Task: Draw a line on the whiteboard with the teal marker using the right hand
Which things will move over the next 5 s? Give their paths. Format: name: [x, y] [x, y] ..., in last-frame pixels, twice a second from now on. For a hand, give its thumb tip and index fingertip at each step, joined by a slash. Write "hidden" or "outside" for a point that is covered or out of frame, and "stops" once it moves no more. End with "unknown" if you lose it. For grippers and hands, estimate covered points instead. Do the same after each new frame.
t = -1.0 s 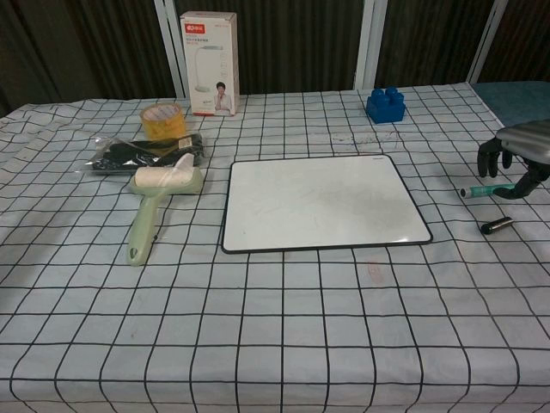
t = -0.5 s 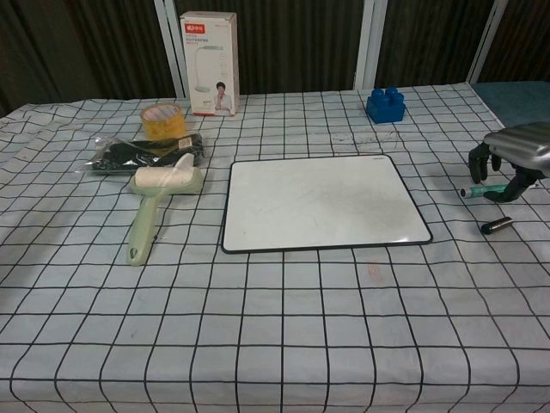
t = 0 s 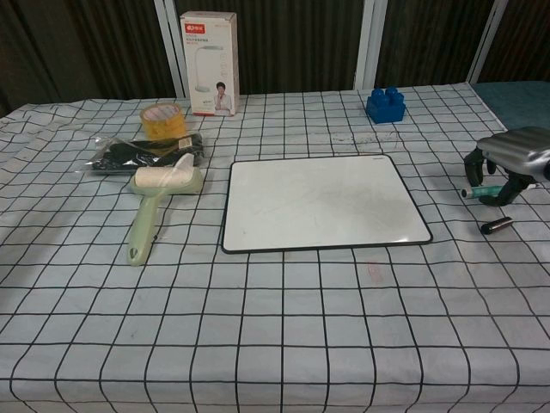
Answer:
teal marker: [501, 189] [504, 190] [504, 191] [479, 173] [415, 150] [348, 150] [325, 158] [339, 168] [365, 172] [369, 168] [354, 170]
right robot hand: [480, 199]/[474, 186] [480, 200]/[476, 187] [478, 200]/[475, 187] [458, 174]/[460, 163] [403, 136]/[411, 129] [339, 130]/[348, 121] [314, 137]/[323, 129] [326, 149]/[334, 141] [347, 154]/[355, 146] [350, 149]/[359, 140] [335, 152]/[342, 144]

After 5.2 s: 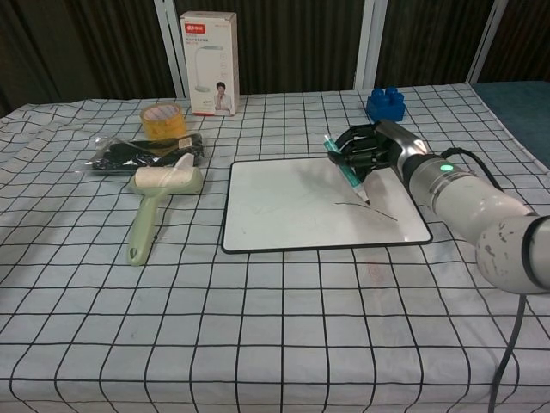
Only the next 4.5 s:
teal marker: [348, 170] [347, 175] [354, 175] [367, 168] [385, 131] [467, 161] [498, 195] [493, 196] stops
right robot hand: [328, 154]/[336, 145] [327, 159]/[334, 151] [333, 160]/[339, 152] [345, 158]/[352, 150] [362, 124]/[369, 114] [439, 162]/[441, 151] [471, 197]/[461, 176] [488, 182]/[462, 144] [517, 157]/[489, 114] outside

